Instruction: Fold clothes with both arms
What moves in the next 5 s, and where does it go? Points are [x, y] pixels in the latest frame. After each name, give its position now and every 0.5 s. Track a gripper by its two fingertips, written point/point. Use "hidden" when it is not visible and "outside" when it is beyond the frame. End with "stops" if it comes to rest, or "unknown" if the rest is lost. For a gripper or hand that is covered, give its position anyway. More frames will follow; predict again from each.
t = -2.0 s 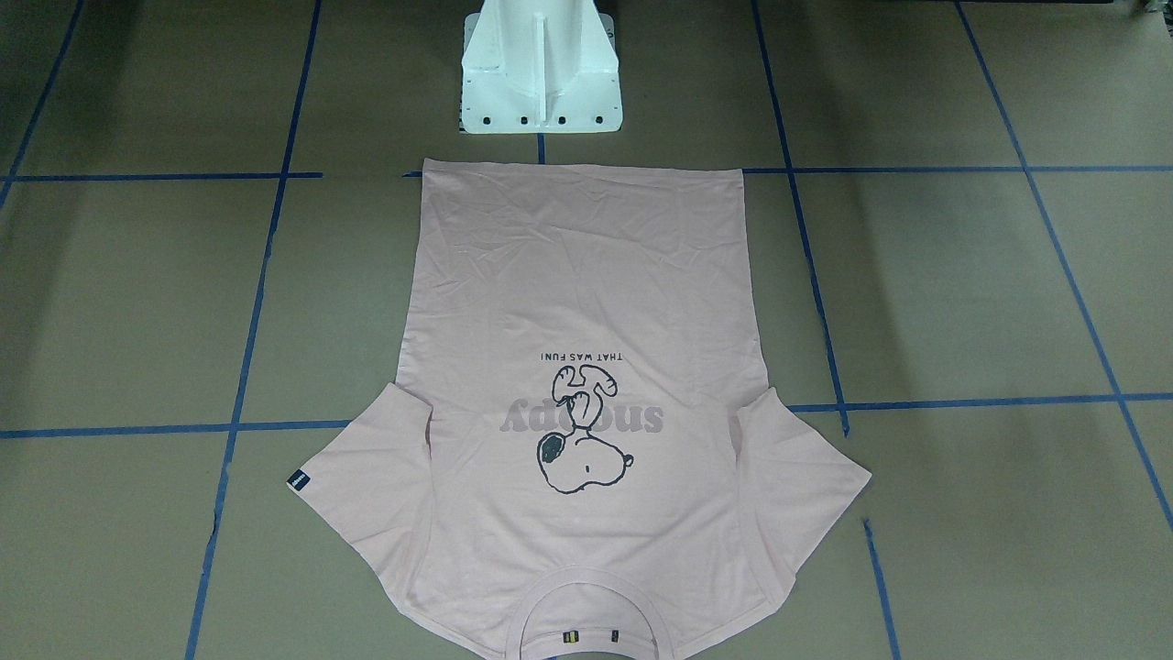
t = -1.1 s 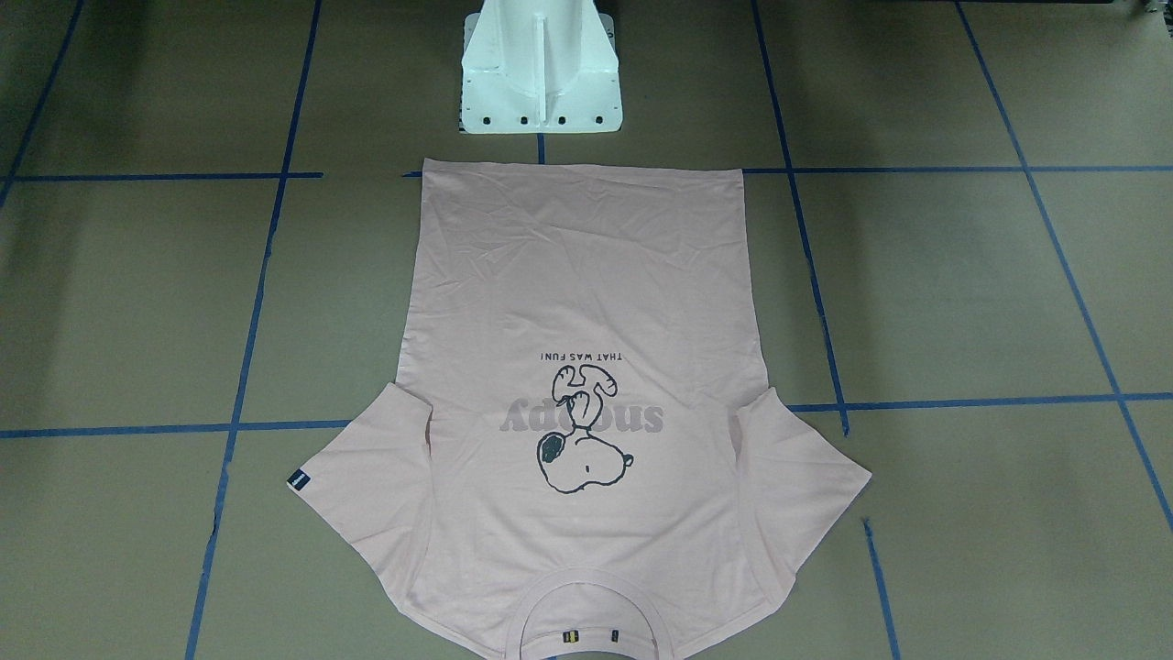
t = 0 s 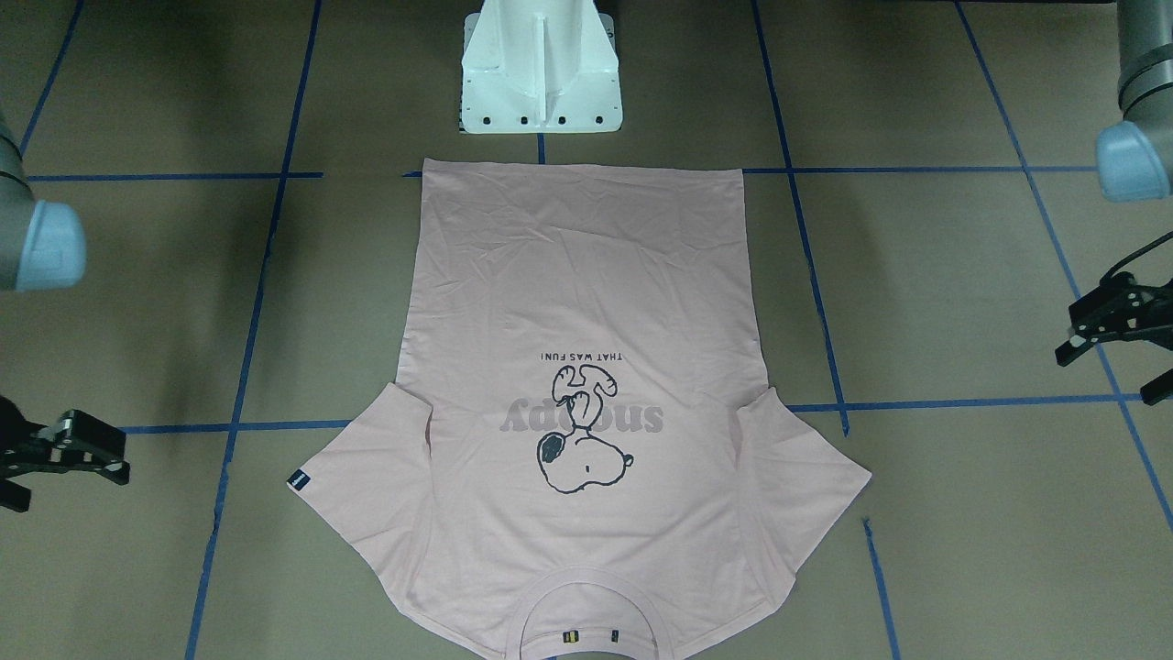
robot's left gripper: [1133, 401]/[1053, 366] [1085, 425]/[1004, 399] [1072, 428]/[991, 405] [1071, 429]/[989, 405] [1071, 429]/[989, 405] [1071, 429]/[989, 405] [1070, 429]/[989, 405] [1070, 429]/[989, 405] [1069, 427]/[988, 405] [1057, 429]/[978, 406] [990, 432]/[916, 415]
robot's right gripper: [137, 480]/[46, 505] [278, 496]/[201, 506] [327, 486]/[254, 493] [329, 486]/[261, 491] [323, 489]/[266, 493] [316, 492]/[288, 494] [328, 492]/[326, 492] [412, 487]/[410, 487] [486, 502]/[485, 502] [503, 503]/[489, 507] [531, 475]/[468, 483]

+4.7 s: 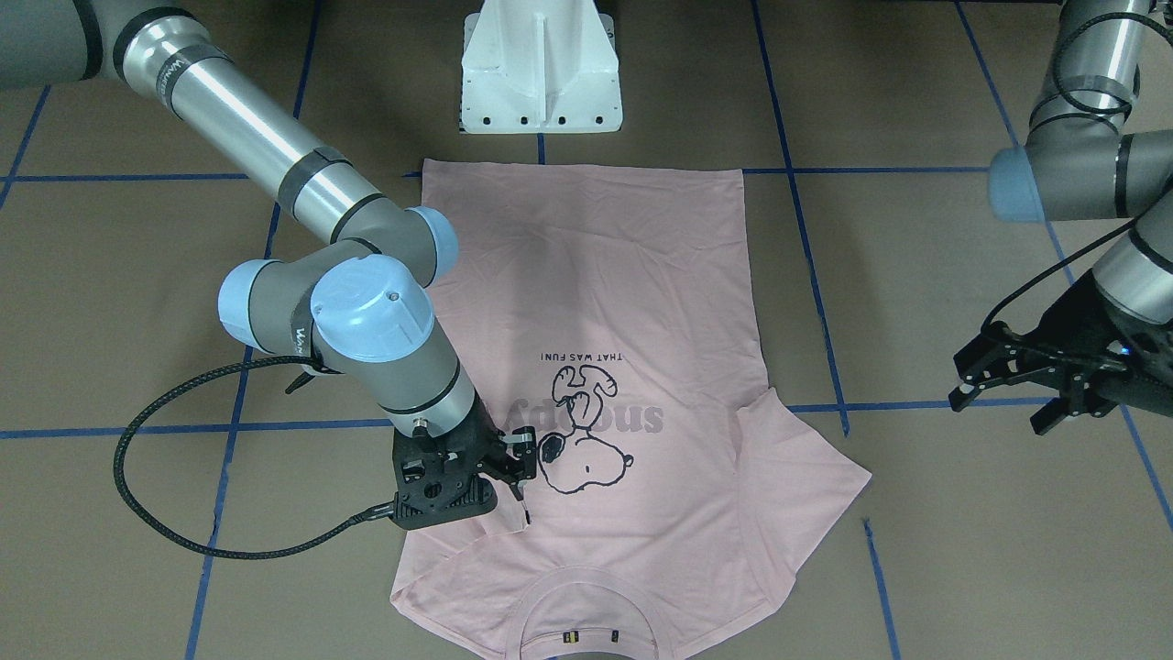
robot's left gripper: [1032, 428]/[955, 407] [948, 435]/[877, 427] [923, 466]/[856, 473] [900, 478]/[837, 484] [891, 481]/[839, 485] [876, 484]/[848, 487] [856, 484]/[855, 484] [807, 473]/[806, 473] [694, 485]/[694, 485] [670, 497]/[669, 497] [662, 501]/[662, 501]
robot's right gripper: [522, 496]/[477, 506] [515, 435]/[440, 439] [442, 415]/[363, 415] [413, 412]/[333, 416] stops

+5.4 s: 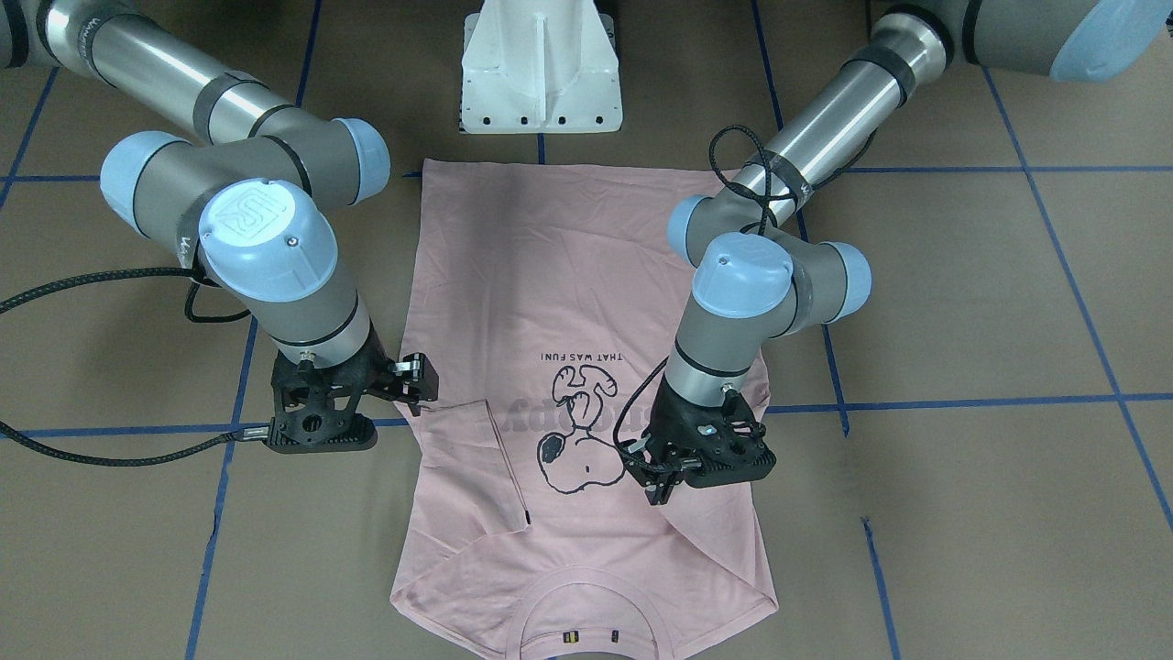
robot's left gripper: [657, 500]/[652, 500] [662, 479]/[604, 485] [691, 426]/[628, 430] [764, 344]/[699, 344] [796, 324]/[729, 320] stops
robot's right gripper: [416, 410]/[336, 414] [414, 405]/[335, 409] [417, 330]/[345, 329] [437, 228]/[375, 222] [458, 181]/[401, 175] [456, 175]/[400, 169] [456, 174]/[401, 167] [452, 175]/[401, 168] [442, 173]/[415, 170] [431, 169]/[429, 169] [435, 164]/[434, 164]

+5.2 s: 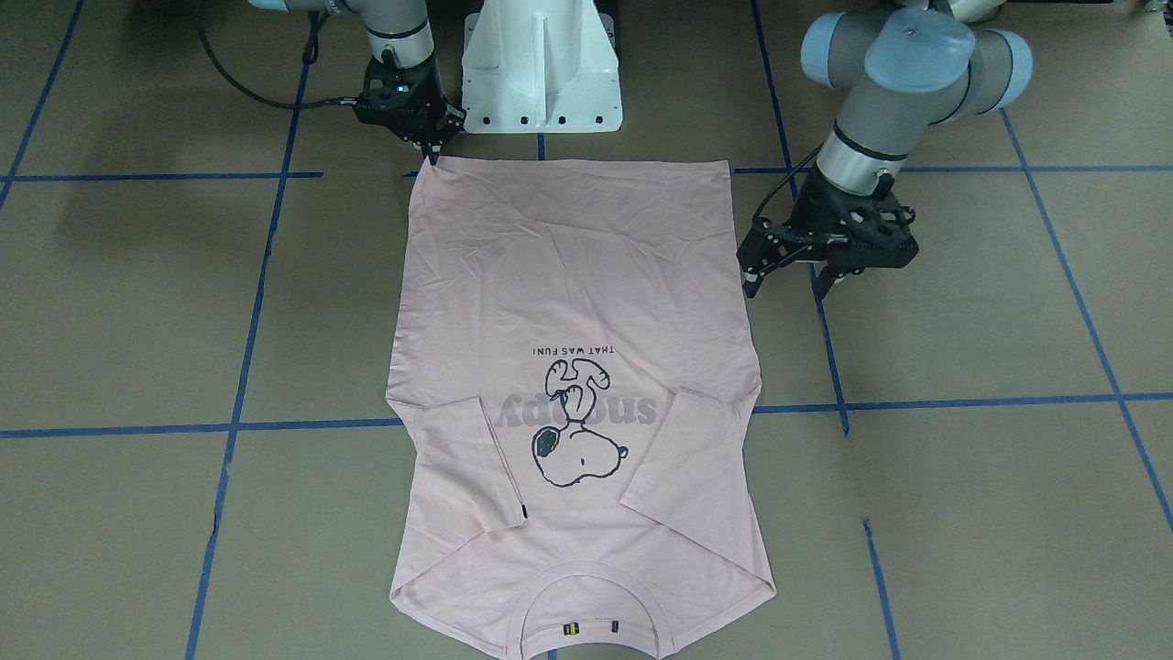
pink Snoopy T-shirt: [575, 411] [575, 411] [575, 411] [575, 411] [575, 411] [575, 411] [575, 411] [575, 411] [570, 384] [561, 344] [552, 304]
robot's left gripper: [811, 299]/[747, 297] [781, 219]/[727, 224] [743, 186]/[695, 196] [741, 176]/[695, 187] [740, 177]/[697, 188] [736, 179]/[700, 188] [727, 182]/[707, 186] [724, 177]/[711, 180] [715, 172]/[714, 172] [703, 130]/[702, 130] [687, 35]/[686, 34]
robot's right gripper: [434, 164]/[434, 164] [433, 166]/[432, 166] [434, 161]/[433, 161] [436, 159]/[435, 159] [435, 160]/[434, 160] [435, 160]/[434, 160] [433, 162]/[432, 162] [433, 162]/[431, 162] [432, 158]/[431, 158] [404, 118]/[403, 118] [391, 35]/[390, 35]

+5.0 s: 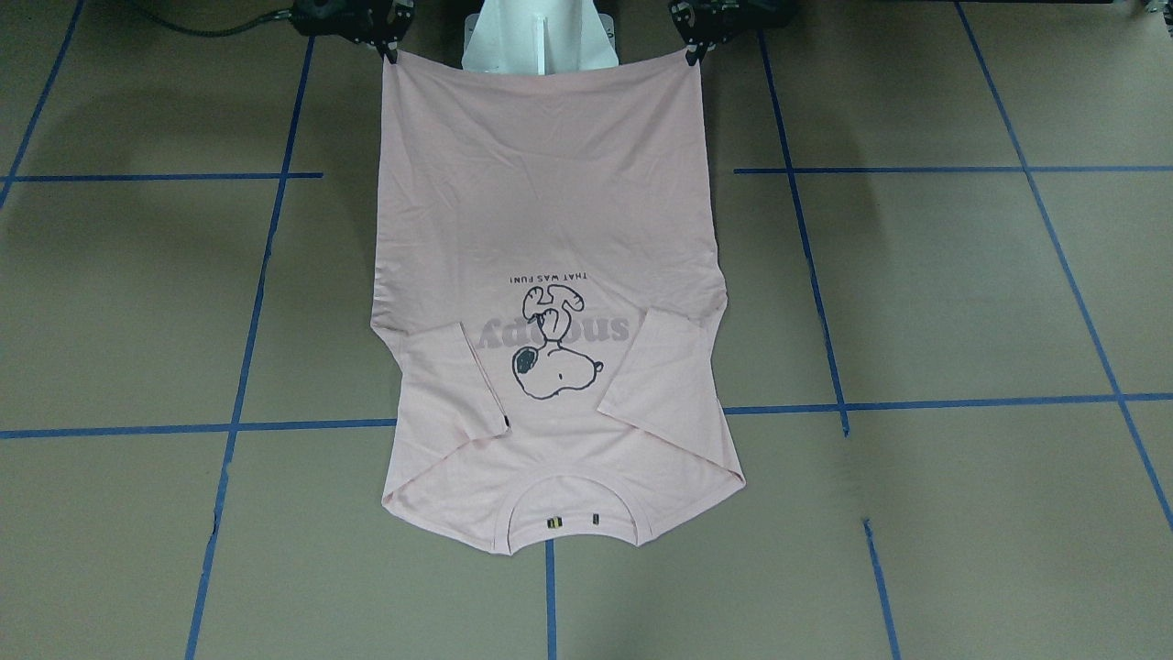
pink Snoopy T-shirt: [552, 302] [550, 279] [551, 320] [552, 342] [553, 358] [552, 366] stops
robot's left gripper: [687, 33]/[686, 33] [686, 43]/[685, 43] [727, 174]/[726, 174] [754, 275]/[753, 275] [766, 348]/[765, 348] [762, 387]/[761, 387] [759, 393]/[757, 393] [773, 401]/[748, 403] [789, 385]/[724, 389] [778, 356]/[711, 359] [774, 351]/[708, 355]
robot's right gripper: [391, 35]/[390, 35] [399, 85]/[398, 85] [374, 218]/[373, 219] [362, 340]/[360, 340] [375, 429]/[373, 429] [383, 471]/[381, 471] [384, 478]/[382, 478] [405, 475]/[364, 481] [420, 426]/[348, 435] [400, 336]/[337, 335] [400, 310]/[341, 306]

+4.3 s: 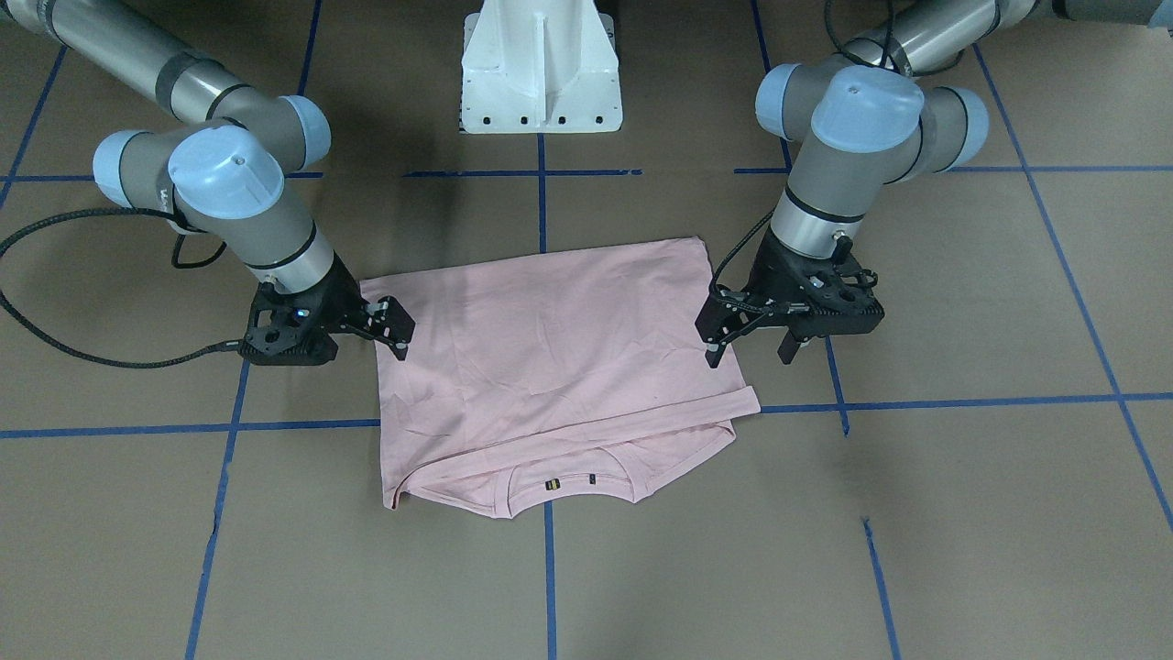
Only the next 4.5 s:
pink Snoopy T-shirt: [550, 372] [550, 372] [550, 372] [548, 371] [542, 366] [524, 349] [495, 319] [483, 299] [471, 279] [466, 271]
robot's left gripper: [780, 363]/[713, 365] [775, 352]/[708, 355] [773, 350]/[707, 355] [773, 350]/[707, 355] [774, 351]/[707, 355] [771, 347]/[704, 351] [768, 343]/[700, 345] [757, 330]/[690, 329] [701, 261]/[644, 272] [665, 217]/[619, 238]
robot's right gripper: [404, 361]/[340, 362] [400, 315]/[340, 311] [404, 303]/[345, 299] [400, 300]/[354, 297] [374, 293]/[372, 293] [358, 239]/[358, 239] [357, 136]/[357, 136] [386, 115]/[361, 117] [393, 167]/[335, 173] [386, 207]/[327, 212]

